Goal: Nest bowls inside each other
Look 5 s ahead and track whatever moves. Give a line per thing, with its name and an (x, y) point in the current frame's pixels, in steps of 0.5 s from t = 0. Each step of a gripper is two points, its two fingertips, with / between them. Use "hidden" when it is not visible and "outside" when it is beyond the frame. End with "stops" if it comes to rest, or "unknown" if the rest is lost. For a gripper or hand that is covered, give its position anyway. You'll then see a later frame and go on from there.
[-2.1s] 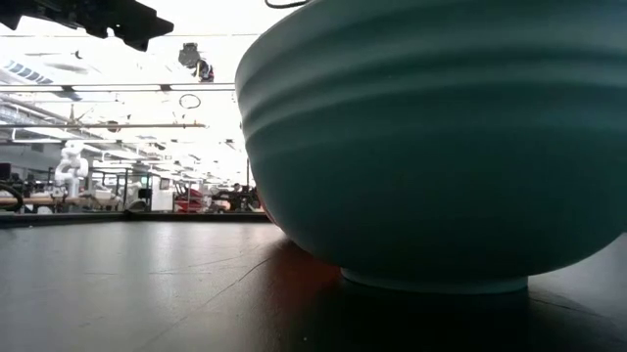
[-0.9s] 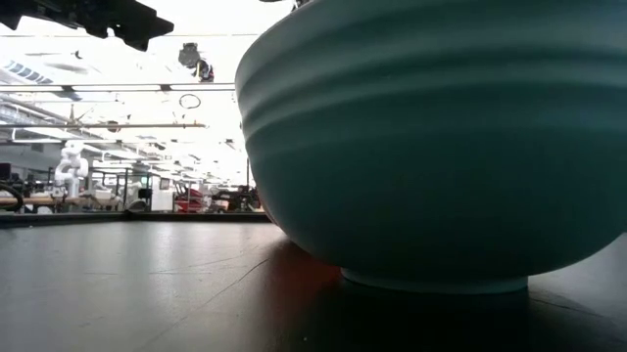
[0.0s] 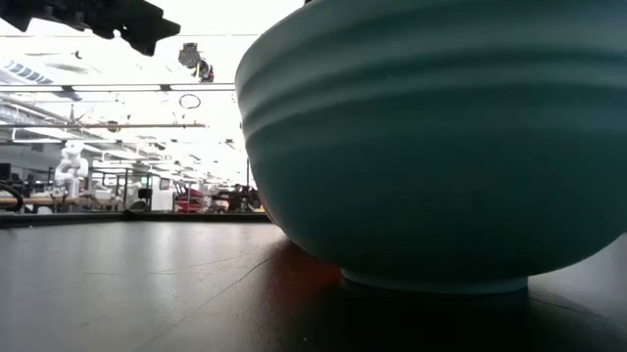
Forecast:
left gripper: (178, 32)/(180, 26) (189, 28)/(191, 23) (204, 29)/(206, 24) (236, 50)/(239, 44) (268, 70)/(271, 64) (280, 94)/(284, 88) (278, 110)/(283, 104) (271, 104)/(275, 98) (258, 84)/(261, 78) (220, 84)/(223, 79) (142, 105)/(147, 100)

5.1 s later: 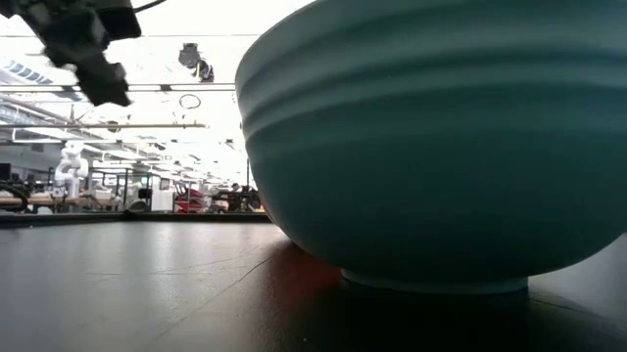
pink bowl: hidden hidden hidden hidden hidden hidden hidden (0, 65) (97, 46) (241, 23) (302, 31)
left gripper: (125, 107)/(131, 102) outside outside outside outside outside outside outside (127, 38)/(119, 27) (264, 19)/(259, 9) (323, 27)/(321, 16)

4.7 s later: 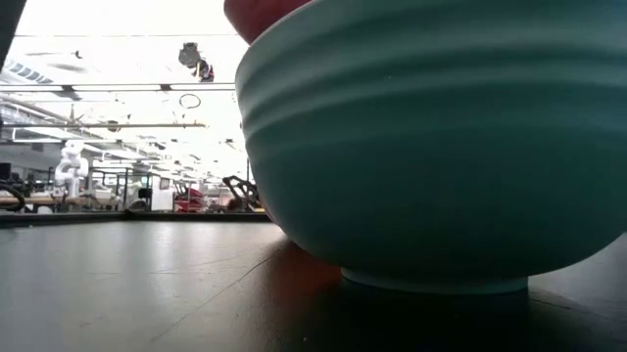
pink bowl: (299, 14) (304, 42) (308, 65) hidden hidden hidden hidden hidden hidden hidden hidden
left gripper: (318, 12)/(315, 2) (325, 37)/(324, 26) (333, 63)/(333, 52) (340, 96)/(343, 85) (345, 117)/(353, 104) (345, 112)/(360, 88) outside outside outside (218, 22)/(206, 10) (217, 22)/(205, 9)

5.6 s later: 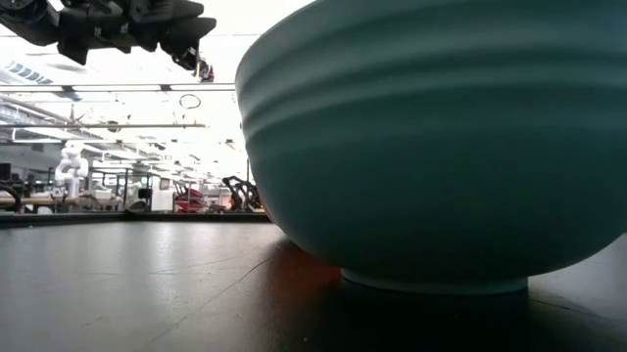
left gripper: (217, 22)/(204, 8) (218, 22)/(207, 8) (219, 21)/(208, 6) (219, 20)/(208, 5) (219, 19)/(208, 4) (218, 25)/(207, 10) (208, 30)/(195, 15) (191, 28)/(175, 15) (165, 16)/(146, 7) (139, 3)/(118, 0) (139, 3)/(118, 0)

